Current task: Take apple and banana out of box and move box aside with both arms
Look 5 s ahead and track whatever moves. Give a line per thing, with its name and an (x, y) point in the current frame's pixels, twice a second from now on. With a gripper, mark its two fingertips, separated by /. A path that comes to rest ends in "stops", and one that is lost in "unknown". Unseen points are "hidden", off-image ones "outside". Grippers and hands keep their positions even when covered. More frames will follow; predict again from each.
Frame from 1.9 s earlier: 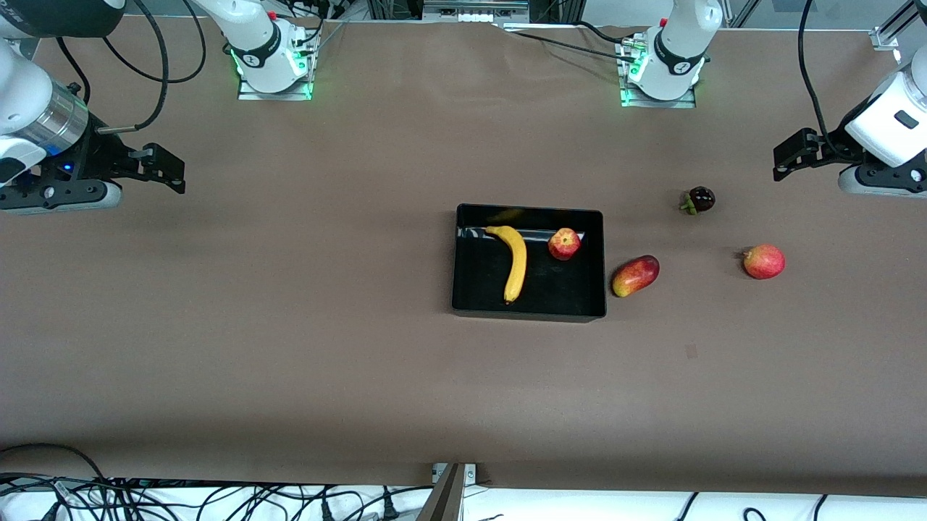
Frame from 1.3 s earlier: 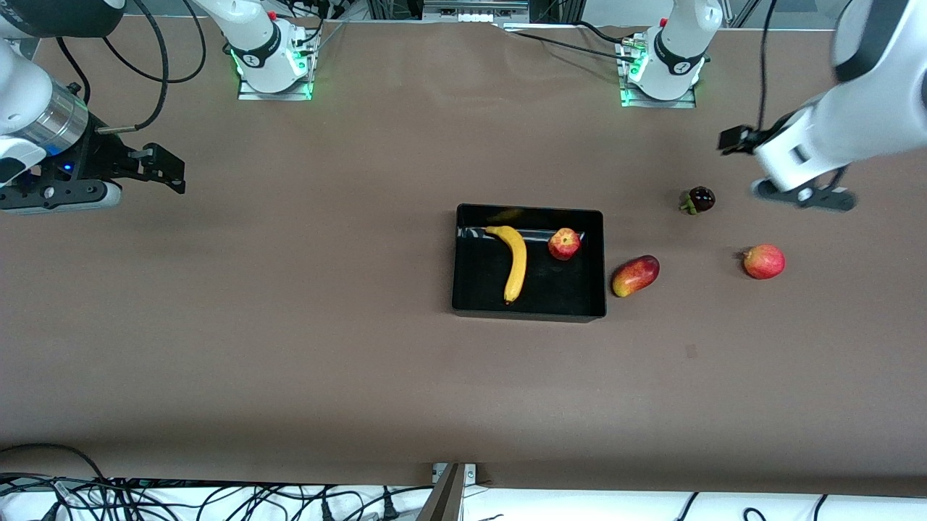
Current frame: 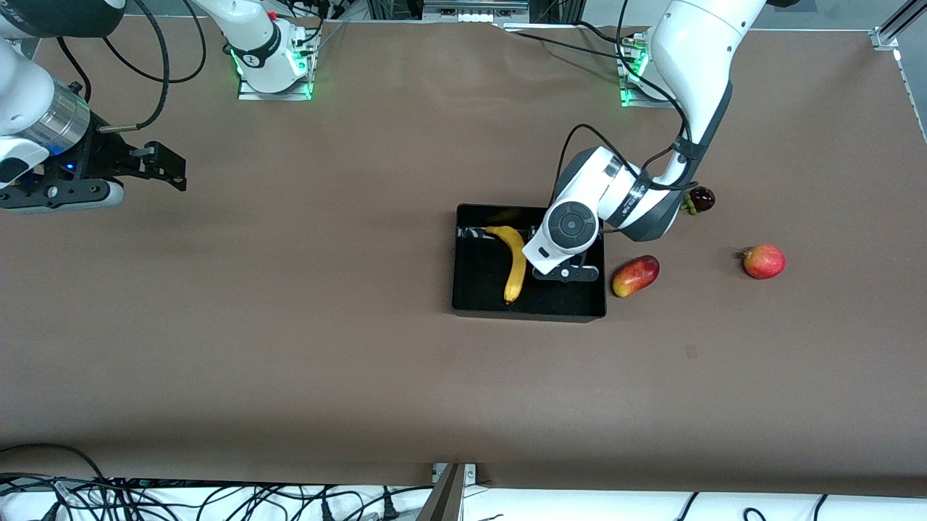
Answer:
small red apple: hidden hidden hidden hidden (662, 226) hidden (645, 204) hidden hidden (645, 204) (645, 204)
robot's left gripper: (541, 234)/(580, 234) (542, 244)/(580, 245) (542, 243)/(572, 243) (597, 225)/(632, 223) (636, 221)/(668, 219) (624, 201)/(656, 201) (631, 203)/(670, 202) (582, 231)/(626, 232) (498, 257)/(537, 262) (480, 262)/(517, 265) (489, 262)/(507, 263)

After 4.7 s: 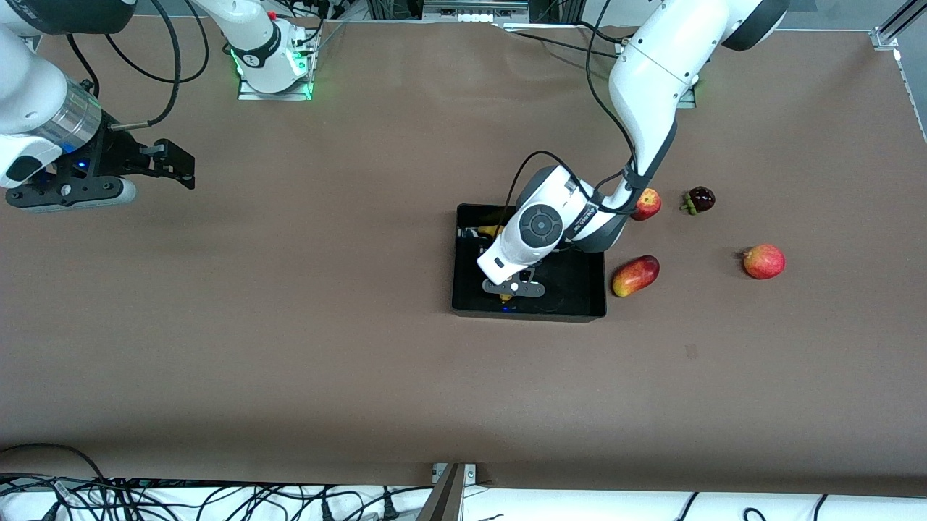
yellow banana: (507, 259) (503, 259) (592, 250) (714, 252) (699, 260) stops
black rectangular box: (529, 262) (529, 262) (529, 262) (529, 262) (529, 262) (529, 262) (529, 262) (527, 263) (526, 264) (520, 267) (447, 277)
robot's left gripper: (482, 260)/(515, 263) (497, 263)/(510, 263) (584, 255)/(600, 256) (706, 257)/(721, 261) (693, 263)/(713, 270) (725, 243)/(772, 259) (826, 180)/(893, 192) (799, 173)/(855, 177) (791, 167)/(847, 169) stops
robot's right gripper: (133, 190)/(190, 184) (133, 190)/(190, 184) (133, 190)/(190, 184) (132, 191)/(190, 185) (189, 205)/(245, 192) (263, 206)/(314, 192) (394, 236)/(436, 231) (438, 241)/(474, 239) (452, 248)/(464, 248) (448, 256)/(449, 256) (370, 273)/(371, 273)

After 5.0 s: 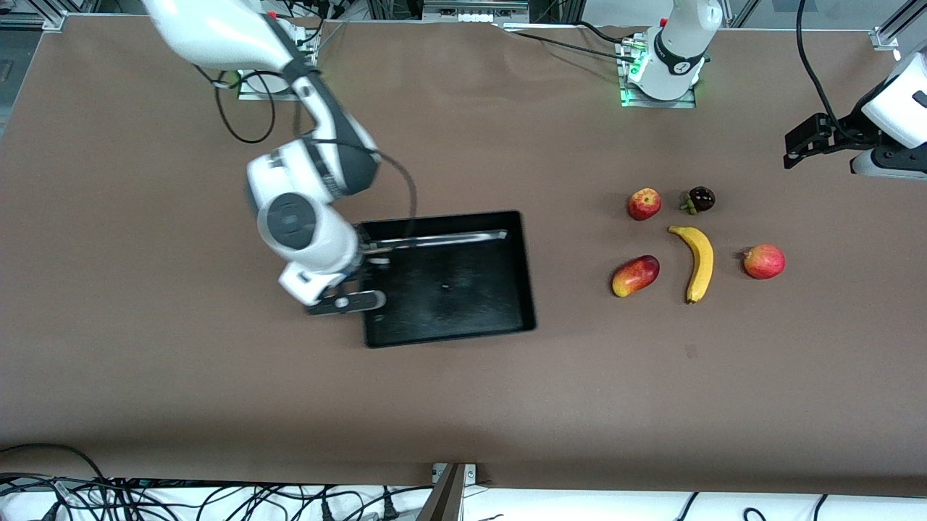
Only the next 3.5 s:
black rectangular box: (445, 278) (344, 286) (270, 276) (256, 265) stops
robot's right gripper: (366, 273)/(368, 273) (264, 283)/(265, 283) (197, 271)/(199, 271) (192, 260)/(193, 260) (185, 260)/(198, 260) (131, 258)/(174, 250) (101, 214)/(155, 205) (89, 168)/(147, 160)

